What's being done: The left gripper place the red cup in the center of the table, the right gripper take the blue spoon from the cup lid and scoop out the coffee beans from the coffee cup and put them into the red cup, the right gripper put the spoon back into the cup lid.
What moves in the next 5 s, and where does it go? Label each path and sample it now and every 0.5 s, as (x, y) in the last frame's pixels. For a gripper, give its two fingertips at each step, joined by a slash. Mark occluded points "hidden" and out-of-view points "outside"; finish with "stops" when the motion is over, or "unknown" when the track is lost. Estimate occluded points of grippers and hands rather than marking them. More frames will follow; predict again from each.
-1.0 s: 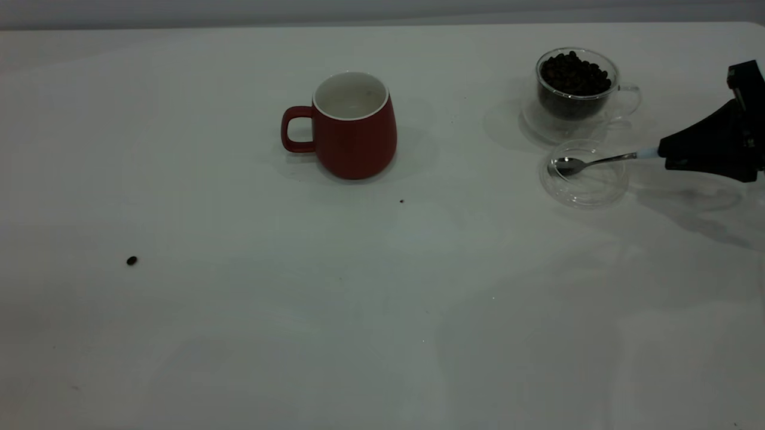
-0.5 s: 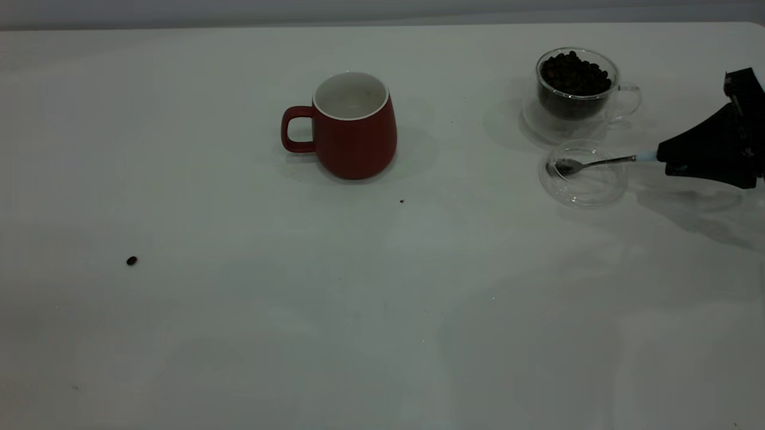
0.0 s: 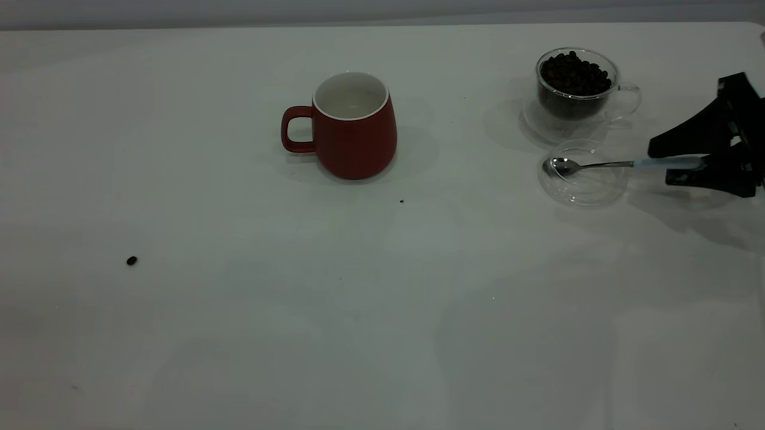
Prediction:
robot's right gripper: (662, 147)/(678, 173) (649, 166)/(672, 190) (658, 164)/(685, 191) (658, 142)/(683, 170) (743, 16)/outside outside outside outside outside outside outside

